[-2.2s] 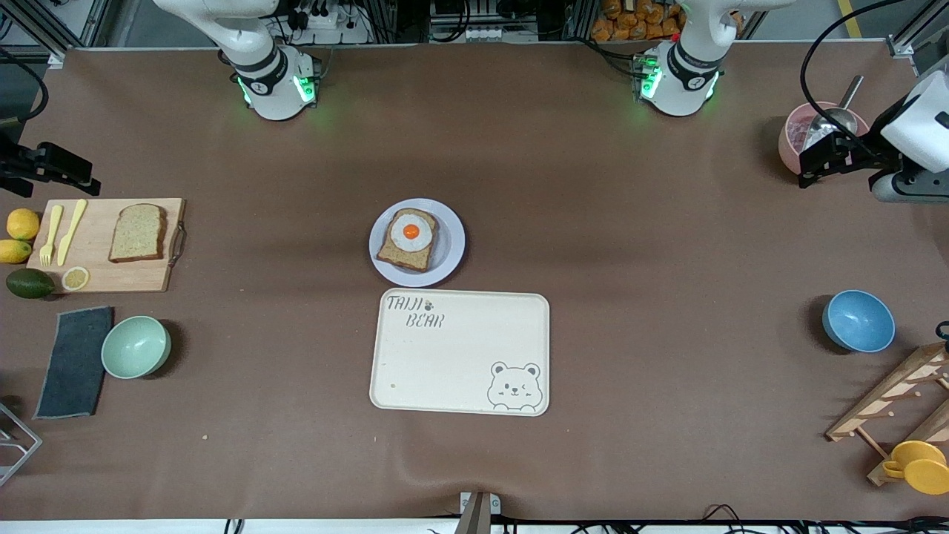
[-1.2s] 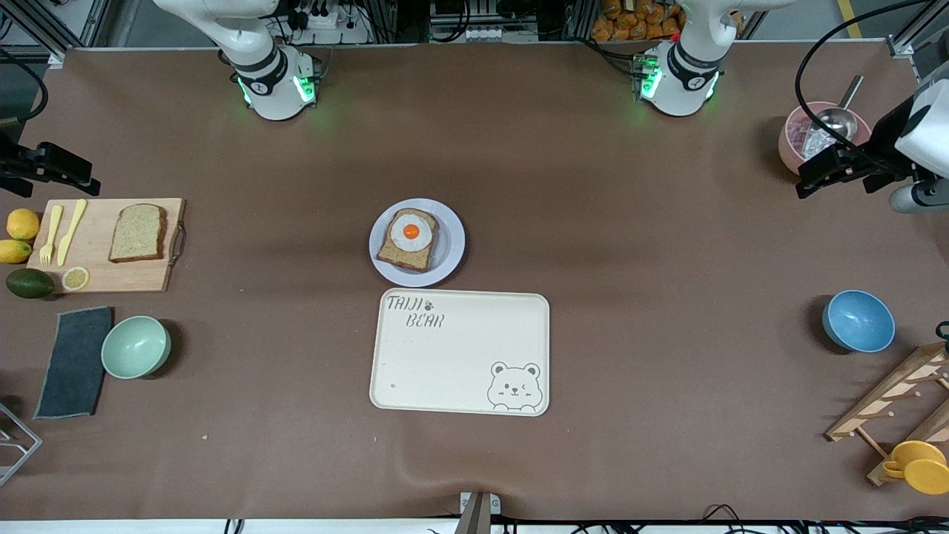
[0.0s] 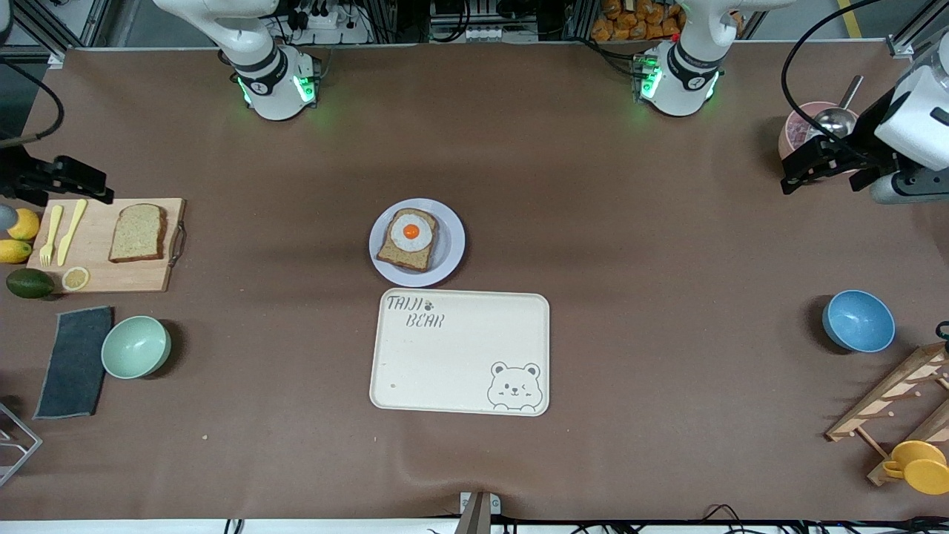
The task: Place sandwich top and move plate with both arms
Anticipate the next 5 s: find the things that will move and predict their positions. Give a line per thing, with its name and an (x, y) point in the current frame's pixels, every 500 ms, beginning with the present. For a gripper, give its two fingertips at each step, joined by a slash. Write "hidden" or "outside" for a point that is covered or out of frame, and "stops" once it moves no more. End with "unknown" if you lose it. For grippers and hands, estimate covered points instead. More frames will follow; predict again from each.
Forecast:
robot's right gripper: (51, 201)/(111, 198) (90, 233)/(143, 230) (45, 248)/(93, 246) (57, 255)/(101, 254) (79, 256)/(121, 255) (98, 251)/(136, 252) (102, 223)/(135, 213) (100, 207)/(138, 190) (89, 202)/(127, 187) (59, 228)/(100, 217) (76, 240)/(112, 237)

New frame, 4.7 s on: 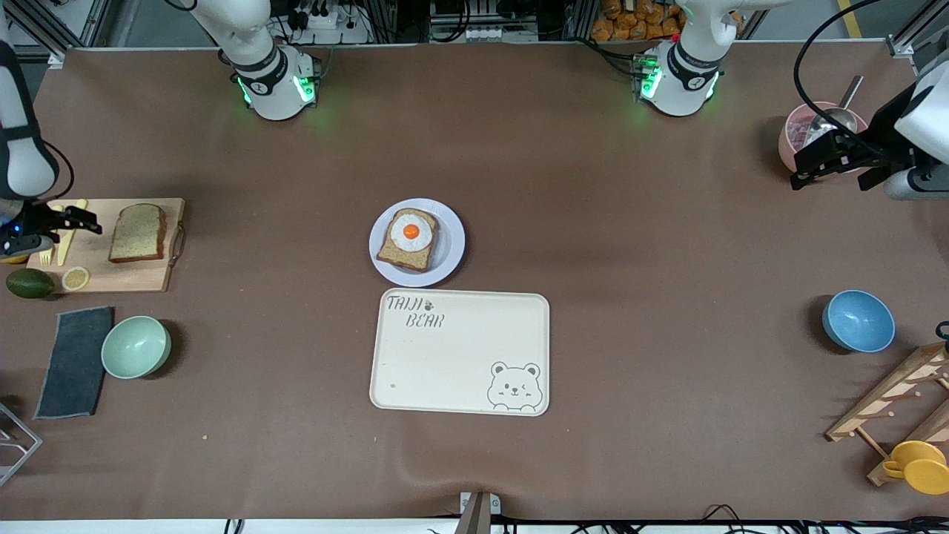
plain bread slice: (138, 233) (138, 233) (138, 233) (138, 233) (136, 233) (137, 232) (139, 231) (136, 232) (158, 235) (257, 246) (356, 257)
robot's right gripper: (60, 240)/(99, 232) (81, 238)/(115, 235) (97, 232)/(128, 229) (104, 236)/(132, 234) (108, 237)/(132, 236) (117, 235)/(127, 235) (119, 233)/(121, 232) (112, 232)/(115, 232) (128, 238)/(130, 237) (218, 265)/(220, 265) (332, 265)/(334, 265)

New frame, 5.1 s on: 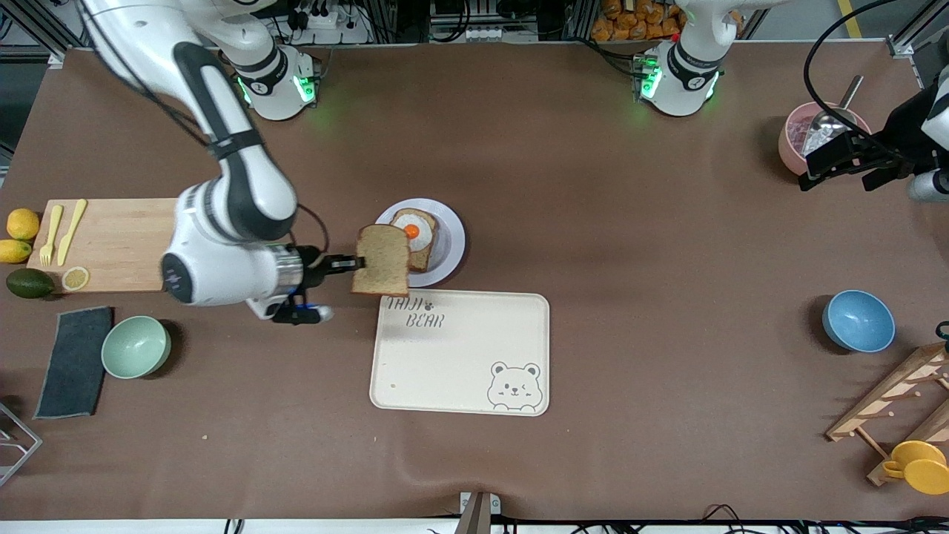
plain bread slice: (381, 260) (392, 248) (400, 239) stops
robot's left gripper: (803, 186)/(862, 185) (803, 186)/(862, 185) (803, 186)/(862, 185) (803, 186)/(862, 185) (803, 186)/(861, 185) (799, 189)/(857, 188) (767, 216)/(818, 215) (684, 245)/(718, 245) (572, 250)/(603, 251) (496, 255)/(525, 259) (477, 253)/(498, 264)
robot's right gripper: (362, 261)/(364, 261) (388, 244)/(390, 244) (380, 236)/(383, 236) (377, 233)/(387, 233) (350, 231)/(380, 233) (267, 245)/(302, 246) (111, 209)/(161, 206) (18, 168)/(83, 165) (18, 199)/(81, 199) (26, 195)/(89, 194) (24, 180)/(86, 178)

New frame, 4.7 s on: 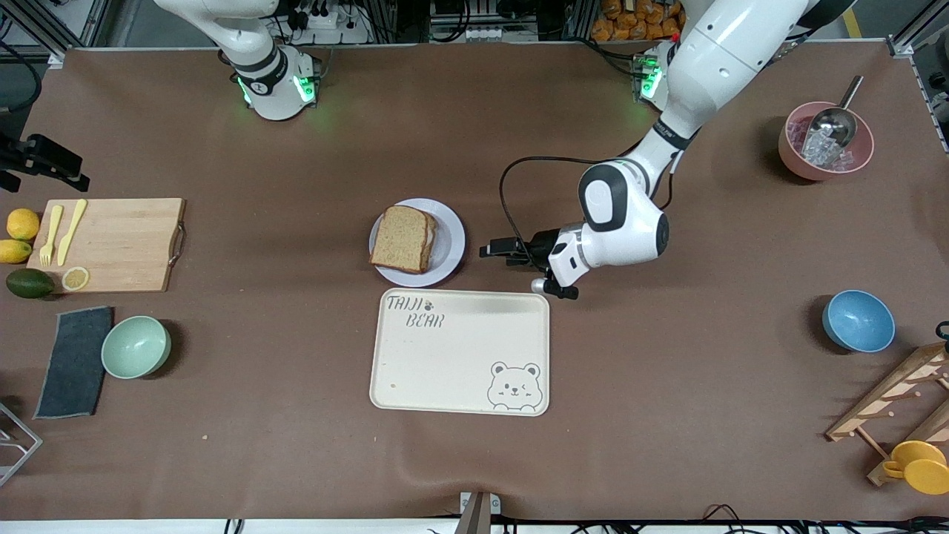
plain bread slice: (400, 239) (400, 239) (400, 239) (400, 239) (400, 239) (400, 239) (400, 239) (398, 237) (395, 237) (399, 256) (423, 303)
round pale lavender plate: (417, 242) (417, 242) (417, 242) (417, 242) (417, 242) (417, 242) (416, 242) (415, 241) (413, 242) (418, 260) (440, 304)
brown-crusted bread slice: (408, 240) (408, 240) (408, 240) (408, 240) (408, 240) (408, 240) (407, 240) (406, 239) (404, 240) (409, 259) (431, 304)
robot's left gripper: (481, 253)/(506, 260) (472, 252)/(489, 263) (468, 253)/(482, 263) (462, 251)/(473, 260) (453, 247)/(463, 255) (449, 245)/(457, 252) (448, 245)/(453, 250) (448, 245)/(449, 247) (448, 245)/(449, 246) (446, 254)/(447, 255) (467, 287)/(467, 288)
robot's right gripper: (21, 187)/(85, 186) (25, 174)/(86, 171) (32, 172)/(92, 168) (33, 173)/(93, 169) (34, 176)/(94, 172) (43, 178)/(103, 173) (49, 178)/(109, 172) (49, 178)/(109, 172) (50, 178)/(110, 172) (52, 179)/(112, 172) (58, 180)/(118, 173)

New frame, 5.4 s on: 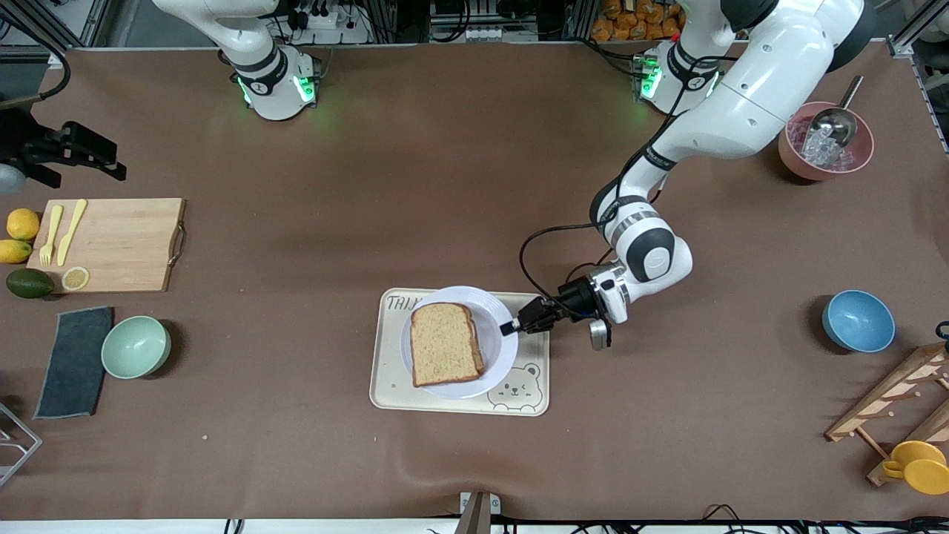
plain bread slice: (443, 344) (466, 359) (475, 360) (479, 361) (490, 363) (502, 365) stops
round pale lavender plate: (460, 343) (480, 355) (488, 356) (491, 356) (502, 358) (514, 360) stops
brown-crusted bread slice: (449, 343) (470, 356) (479, 357) (482, 358) (493, 359) (503, 360) stops
cream tray with bear print: (460, 352) (460, 352) (460, 352) (463, 352) (474, 353) (486, 354) stops
robot's left gripper: (502, 332)/(502, 333) (522, 345)/(522, 345) (524, 344)/(524, 344) (533, 349)/(541, 351) (554, 355)/(573, 358) (568, 360)/(590, 362) (582, 360)/(609, 368) (616, 350)/(647, 363) (632, 334)/(670, 345) (673, 310)/(718, 321) (724, 289)/(777, 301)
robot's right gripper: (62, 181)/(122, 174) (62, 181)/(121, 174) (61, 181)/(121, 174) (61, 181)/(121, 174) (54, 181)/(115, 174) (39, 180)/(101, 174) stops

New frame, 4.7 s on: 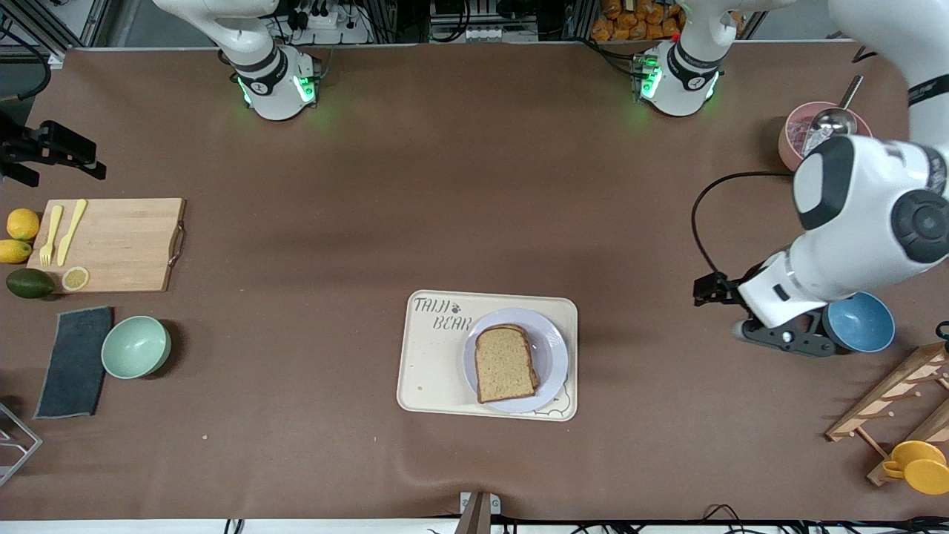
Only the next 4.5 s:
robot's left gripper: (698, 302)/(747, 314) (758, 284)/(812, 294) (778, 248)/(836, 253) (792, 203)/(852, 202) (793, 188)/(854, 187) (798, 191)/(857, 188) (814, 193)/(875, 189) (815, 192)/(876, 188) (810, 182)/(871, 178) (807, 174)/(868, 171)

